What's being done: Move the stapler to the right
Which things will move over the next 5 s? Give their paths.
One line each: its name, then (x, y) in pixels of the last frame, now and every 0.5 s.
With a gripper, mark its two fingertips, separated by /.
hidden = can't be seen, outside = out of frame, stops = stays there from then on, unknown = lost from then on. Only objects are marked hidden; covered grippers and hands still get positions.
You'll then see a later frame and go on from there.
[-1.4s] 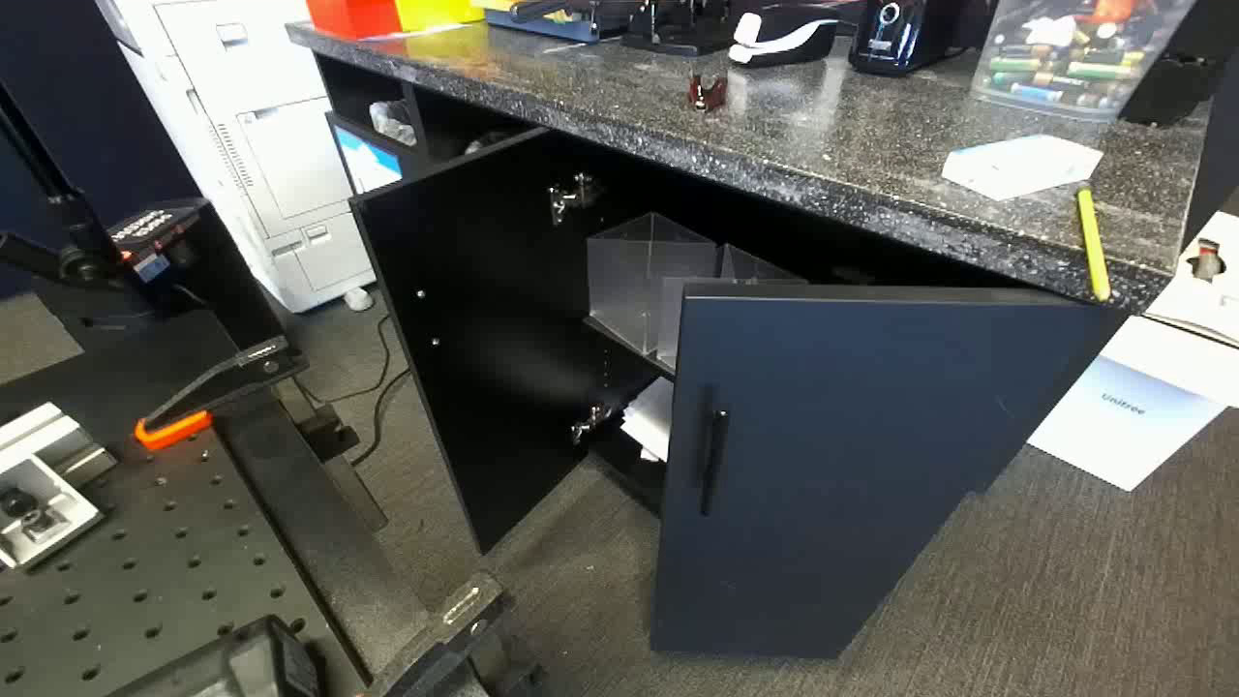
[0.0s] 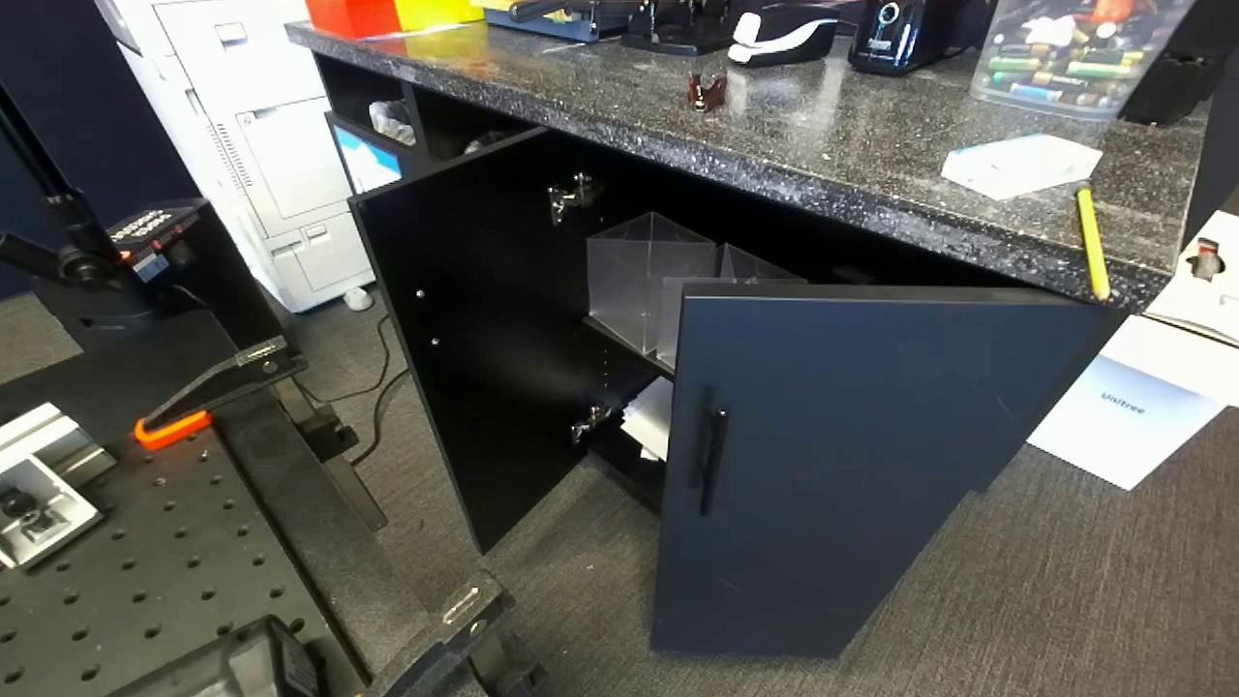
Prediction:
small dark red staple remover: (707, 93) (707, 93) (707, 93) (707, 93) (707, 93) (707, 93) (703, 71) (771, 21) (892, 68) (867, 131) (868, 137)
black robot gripper: outside outside outside (654, 73)/(733, 81) (675, 99)/(742, 110) (692, 103)/(720, 105) (691, 79)/(715, 81) (759, 27)/(783, 31) (877, 74)/(904, 81) (850, 141)/(879, 148) (830, 109)/(893, 131)

